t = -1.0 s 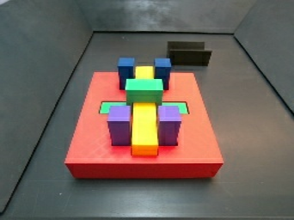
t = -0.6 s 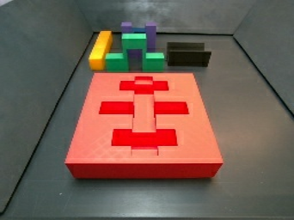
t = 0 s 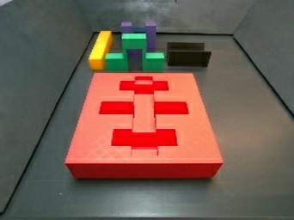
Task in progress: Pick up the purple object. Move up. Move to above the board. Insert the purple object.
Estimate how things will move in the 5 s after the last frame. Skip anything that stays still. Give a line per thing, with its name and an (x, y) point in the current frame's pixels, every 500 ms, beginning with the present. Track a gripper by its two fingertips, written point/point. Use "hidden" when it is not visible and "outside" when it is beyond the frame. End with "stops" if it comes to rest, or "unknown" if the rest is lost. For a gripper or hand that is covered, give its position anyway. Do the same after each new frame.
purple U-shaped block: (139, 40) (139, 40) (139, 40) (139, 40) (139, 40) (141, 39) (141, 39) (142, 40) (142, 36) (142, 26) hidden
gripper: (175, 0)/outside (176, 16)/(148, 15) (171, 18)/(143, 17) (169, 24)/(141, 22) (166, 30)/(139, 29) (166, 36)/(139, 34) (159, 35)/(147, 35) (159, 36)/(147, 36) (160, 37)/(148, 36) (161, 22)/(148, 21) outside

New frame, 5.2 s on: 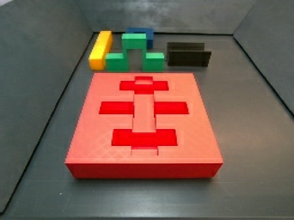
purple U-shaped block: hidden hidden hidden (120, 0) (129, 17) (146, 48) (158, 79) (161, 98) (160, 99) (155, 105) (149, 111)
gripper: outside outside outside outside outside (189, 43)/(158, 42) (203, 63)/(173, 63) (203, 87)/(175, 88) (201, 93)/(172, 93) (189, 101)/(161, 101) (191, 105)/(165, 105)

